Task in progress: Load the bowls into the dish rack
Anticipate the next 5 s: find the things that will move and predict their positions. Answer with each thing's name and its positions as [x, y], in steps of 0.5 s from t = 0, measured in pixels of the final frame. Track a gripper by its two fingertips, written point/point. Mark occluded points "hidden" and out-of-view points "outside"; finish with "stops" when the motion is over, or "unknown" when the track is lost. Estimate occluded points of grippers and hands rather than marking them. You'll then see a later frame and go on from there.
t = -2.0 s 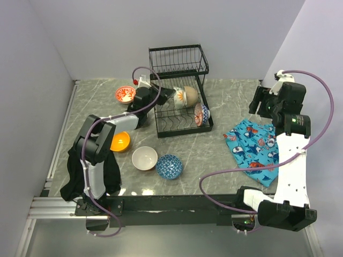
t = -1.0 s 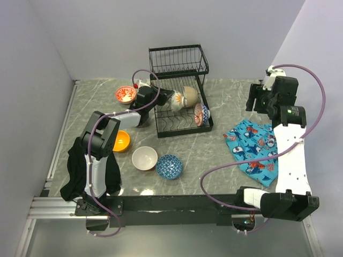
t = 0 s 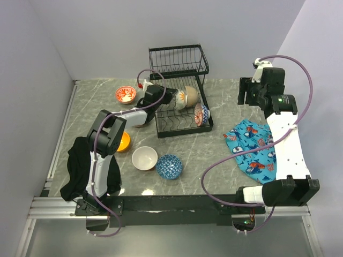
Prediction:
robot's left gripper: [177, 90]/[177, 90] [178, 88]/[178, 88] [178, 89]/[178, 89] [180, 90]/[180, 90] [177, 90]/[177, 90] [176, 90]/[176, 90] [177, 98]/[178, 91] [165, 99]/[167, 89] [158, 97]/[164, 92] [162, 133]/[167, 143] [170, 160]/[170, 169]
robot's right gripper: [239, 98]/[255, 97] [239, 98]/[255, 98] [232, 100]/[248, 98] [230, 100]/[246, 98] [229, 100]/[245, 98] [226, 101]/[241, 98] [225, 99]/[240, 97] [227, 97]/[243, 94] [228, 100]/[245, 97] [230, 114]/[250, 114] [235, 119]/[256, 120]

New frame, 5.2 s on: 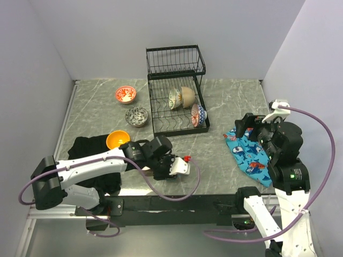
blue bowl with red-patterned outside: [169, 167] [169, 167] [169, 167] [169, 166] hidden hidden [161, 113] [164, 107] [167, 102] [169, 100] [169, 100]
robot's left gripper: [172, 171]/[171, 179] [170, 174]/[170, 180] [171, 174]/[171, 179] [171, 177]/[171, 179] [171, 175]/[171, 175] [170, 145]/[170, 145] [163, 116]/[163, 116] [161, 103]/[161, 103] [163, 96]/[163, 96] [166, 97]/[166, 97] [167, 95]/[167, 95]
robot's right gripper: [236, 119]/[257, 120] [237, 121]/[258, 122] [236, 122]/[257, 123] [236, 123]/[257, 123] [236, 122]/[257, 123] [234, 116]/[255, 116] [237, 104]/[258, 104] stops

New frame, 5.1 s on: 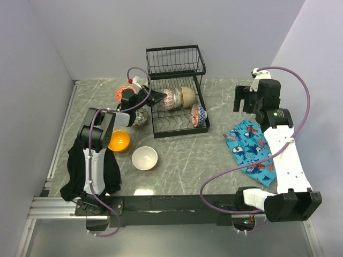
blue bowl with red-patterned outside: [169, 100] [167, 99] [165, 99] stops
robot's left gripper: [166, 95]/[166, 95] [164, 95]/[164, 95] [163, 94]/[163, 94] [161, 96]/[162, 95] [161, 95]/[163, 94] [159, 95]/[162, 94] [154, 104]/[157, 104] [144, 133]/[146, 139] [141, 169]/[141, 175] [140, 166]/[141, 171] [143, 168]/[144, 172]
robot's right gripper: [236, 103]/[256, 103] [235, 104]/[255, 104] [235, 104]/[255, 104] [234, 104]/[253, 104] [234, 104]/[253, 104] [234, 104]/[254, 104] [234, 104]/[254, 104] [234, 110]/[253, 110] [234, 114]/[254, 115] stops

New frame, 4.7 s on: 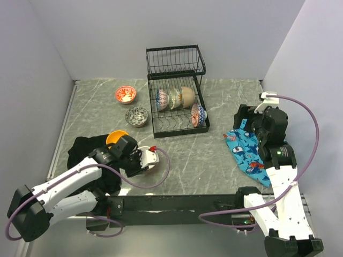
orange bowl with white inside: [145, 158] [145, 158] [145, 158] [151, 149] [167, 124] [179, 112] [184, 114] [189, 116] [191, 117] stops
robot's left gripper: [141, 168]/[142, 173] [144, 168]/[144, 172] [145, 169]/[145, 169] [151, 154]/[151, 154] [165, 129]/[165, 129] [177, 106]/[177, 106] [181, 104]/[181, 104] [186, 110]/[186, 110] [188, 111]/[188, 111] stops
robot's right gripper: [236, 115]/[255, 116] [235, 116]/[255, 118] [235, 116]/[254, 117] [234, 115]/[253, 116] [238, 110]/[256, 112] [242, 109]/[261, 110] [240, 111]/[260, 112] [241, 112]/[260, 113] [243, 113]/[262, 114] [241, 114]/[260, 115] [240, 114]/[259, 114]

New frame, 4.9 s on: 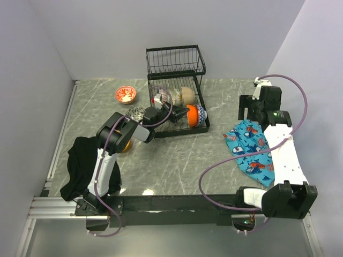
yellow bowl: [118, 141] [118, 141] [118, 141] [118, 141] [118, 141] [118, 141] [118, 139] [119, 137] [132, 121] [159, 112] [178, 111]
robot's left gripper: [189, 110]/[189, 110] [188, 111]/[189, 107] [184, 108]/[185, 105] [148, 110]/[152, 117] [122, 146]/[124, 152] [122, 142]/[124, 148] [123, 149]/[125, 154] [124, 147]/[124, 147] [129, 133]/[129, 133] [160, 118]/[160, 118] [171, 105]/[171, 105]
robot's right gripper: [241, 114]/[260, 114] [238, 114]/[257, 114] [238, 113]/[257, 114] [234, 117]/[252, 117] [232, 113]/[250, 113] [232, 113]/[250, 112] [232, 113]/[250, 113] [232, 113]/[251, 113] [234, 113]/[253, 113] [239, 111]/[258, 112] [243, 113]/[263, 114]

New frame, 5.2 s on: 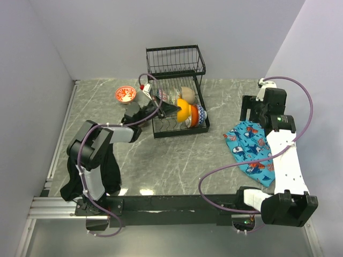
robot's left gripper: [180, 108]/[180, 108] [179, 111]/[179, 111] [184, 111]/[184, 111] [184, 111]/[184, 111] [183, 111]/[183, 111] [184, 114]/[184, 112] [178, 111]/[180, 109] [143, 102]/[147, 107] [132, 124]/[133, 130] [136, 124]/[136, 129] [138, 124]/[138, 124]
robot's right gripper: [243, 114]/[262, 115] [242, 114]/[261, 115] [242, 114]/[261, 115] [241, 115]/[260, 116] [240, 117]/[259, 117] [239, 117]/[258, 117] [239, 116]/[257, 117] [234, 114]/[252, 115] [234, 109]/[252, 110] stops

